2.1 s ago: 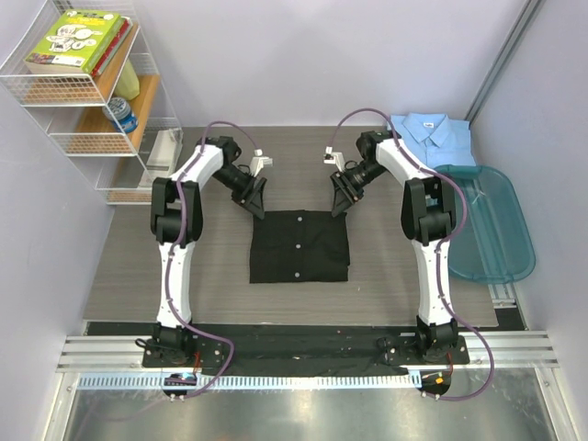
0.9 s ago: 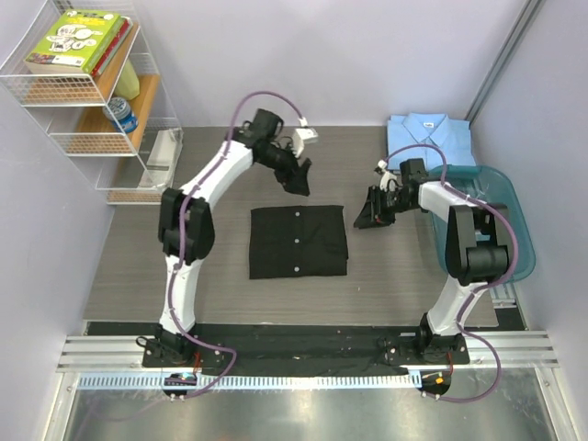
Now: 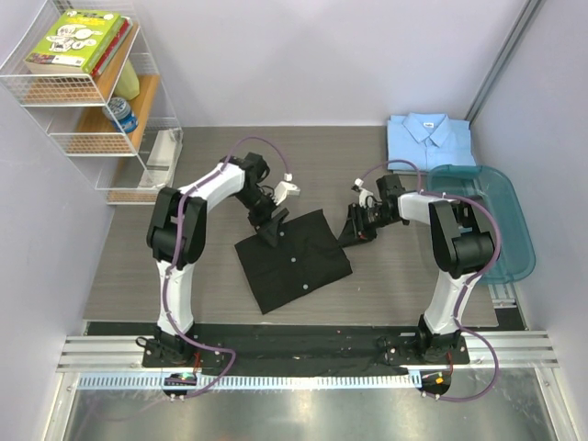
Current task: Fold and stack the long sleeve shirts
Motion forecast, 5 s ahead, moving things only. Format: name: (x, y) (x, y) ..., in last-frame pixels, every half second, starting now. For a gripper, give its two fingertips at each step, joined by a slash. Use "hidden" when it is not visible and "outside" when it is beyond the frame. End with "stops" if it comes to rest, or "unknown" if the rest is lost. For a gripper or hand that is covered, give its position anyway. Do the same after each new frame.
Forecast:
robot's left gripper: (270, 234)/(277, 245) (302, 196)/(310, 208) (315, 209)/(319, 215) (316, 210)/(321, 216) (317, 211)/(320, 215) (316, 213)/(316, 213) (317, 211)/(317, 211) (306, 207)/(311, 211) (240, 220)/(249, 228) (240, 235)/(248, 240) (248, 240)/(248, 240)
robot's right gripper: (338, 244)/(342, 245) (334, 247)/(338, 248) (340, 245)/(343, 246) (336, 246)/(341, 247) (336, 249)/(336, 249) (339, 254)/(339, 254) (339, 260)/(339, 260) (339, 267)/(342, 268) (341, 223)/(354, 215) (324, 223)/(330, 214) (327, 226)/(327, 226)

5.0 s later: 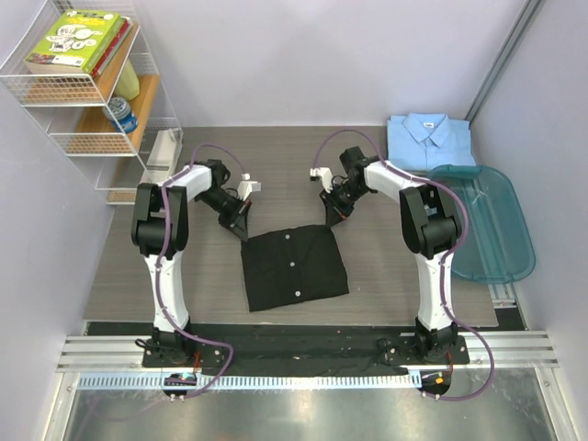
black button-up shirt: (293, 267) (295, 252) (295, 252) (295, 253) (296, 254) (313, 246) (324, 239) (314, 241) (304, 243) (304, 243) (300, 241)
robot's left gripper: (248, 240)/(248, 240) (241, 215)/(252, 218) (278, 240)/(284, 242) (286, 273)/(293, 274) (230, 207)/(254, 215) (233, 237)/(252, 232) (251, 246)/(265, 237) (253, 252)/(265, 244) (258, 249)/(267, 240) (268, 244)/(273, 237) (274, 243)/(277, 238)
robot's right gripper: (327, 226)/(327, 226) (328, 206)/(340, 198) (319, 236)/(323, 237) (317, 210)/(321, 209) (299, 218)/(306, 213) (322, 267)/(324, 259) (339, 210)/(346, 199) (309, 222)/(316, 211) (310, 212)/(320, 202) (338, 219)/(347, 213) (332, 238)/(339, 234)

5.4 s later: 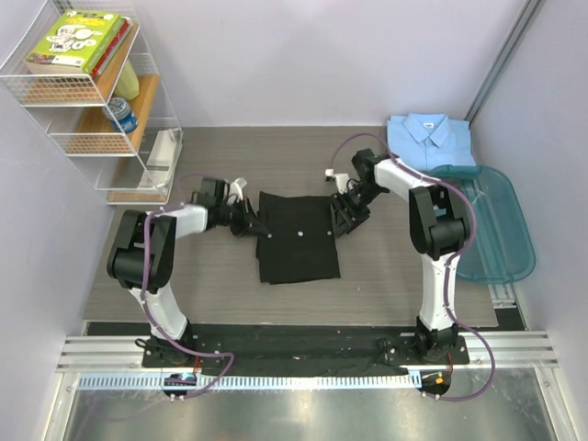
black button-up shirt: (297, 239) (252, 219) (230, 213) (255, 221) (254, 222) (283, 242) (288, 241) (275, 242) stops
robot's left gripper: (267, 232)/(267, 232) (222, 163)/(222, 163) (251, 229)/(251, 230) (304, 212)/(322, 228) (235, 221)/(246, 228) (296, 261)/(305, 270) (251, 210)/(265, 211) (255, 238)/(264, 244) (303, 250)/(312, 259) (309, 252)/(314, 257) (310, 250)/(310, 250)
robot's right gripper: (338, 235)/(346, 232) (355, 223)/(365, 220) (357, 228)/(366, 227) (352, 231)/(364, 232) (328, 226)/(338, 228) (334, 223)/(344, 226) (312, 217)/(318, 216) (280, 211)/(284, 204) (350, 204)/(358, 206) (344, 236)/(351, 240) (334, 241)/(337, 243)

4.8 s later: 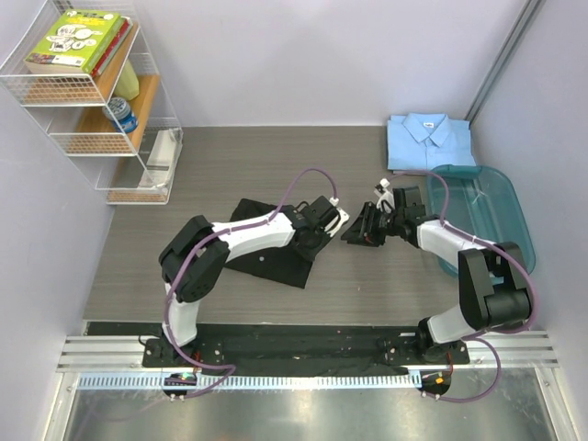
robot's left gripper: (311, 255)/(311, 255) (308, 246)/(308, 246) (309, 250)/(309, 250) (307, 250)/(307, 250) (306, 250)/(306, 250) (305, 249)/(305, 249) (292, 243)/(302, 248) (217, 241)/(225, 241) (218, 262)/(226, 263) (224, 266)/(227, 266) (226, 265)/(226, 265)
robot's right gripper: (342, 238)/(347, 241) (325, 247)/(327, 249) (312, 252)/(314, 255) (308, 257)/(311, 260) (306, 258)/(311, 263) (306, 264)/(306, 264) (311, 263)/(311, 263) (317, 264)/(317, 264) stops

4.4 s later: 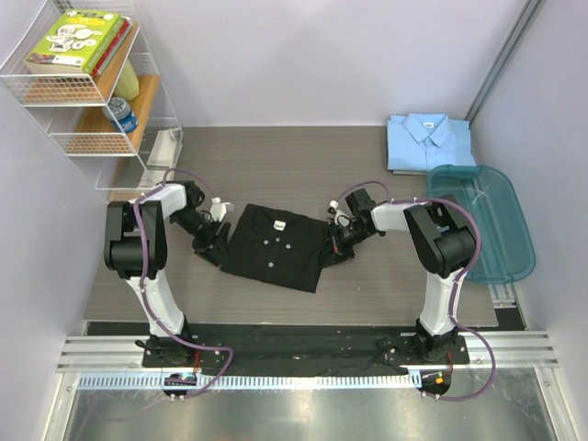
black button-up shirt: (279, 247) (280, 248) (281, 248) (283, 250) (285, 243) (286, 242) (287, 242) (285, 234) (285, 229) stops
robot's left gripper: (220, 265)/(228, 265) (226, 265)/(226, 265) (226, 264)/(226, 264) (225, 262)/(225, 262) (223, 254)/(229, 255) (224, 224)/(234, 227) (240, 233)/(248, 235) (245, 220)/(245, 220) (236, 211)/(247, 213) (256, 167)/(272, 197) (320, 260)/(319, 273)
robot's right gripper: (318, 267)/(318, 267) (320, 267)/(320, 267) (324, 266)/(324, 266) (327, 270)/(327, 270) (327, 249)/(328, 250) (337, 225)/(346, 222) (326, 227)/(333, 227) (328, 222)/(328, 222) (326, 214)/(337, 213) (346, 176)/(369, 170) (348, 226)/(359, 231)

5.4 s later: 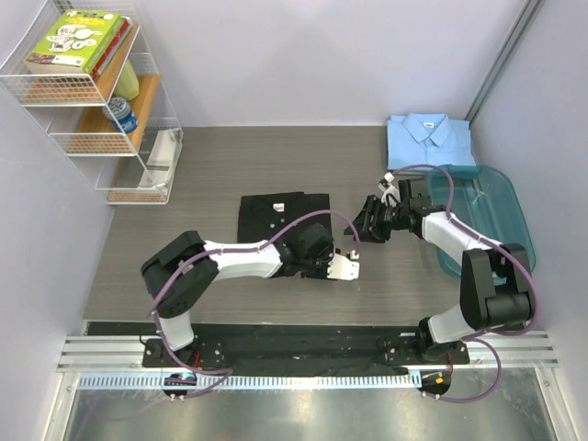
black button-up shirt: (285, 228) (284, 226) (284, 225) (284, 224) (285, 223) (303, 205) (336, 177) (369, 148) (384, 136) (392, 129) (398, 123)
robot's left gripper: (322, 259)/(321, 269) (321, 249)/(321, 249) (322, 243)/(322, 243) (323, 239)/(323, 239) (324, 236)/(324, 236) (271, 200)/(284, 225) (244, 232)/(261, 256) (240, 238)/(258, 262) stops
robot's right gripper: (346, 232)/(354, 237) (341, 234)/(352, 243) (324, 220)/(336, 237) (313, 214)/(320, 229) (309, 207)/(312, 215) (319, 181)/(319, 181) (362, 141)/(362, 141) (389, 120)/(390, 120) (400, 107)/(400, 107) (405, 94)/(405, 94) (419, 93)/(420, 93)

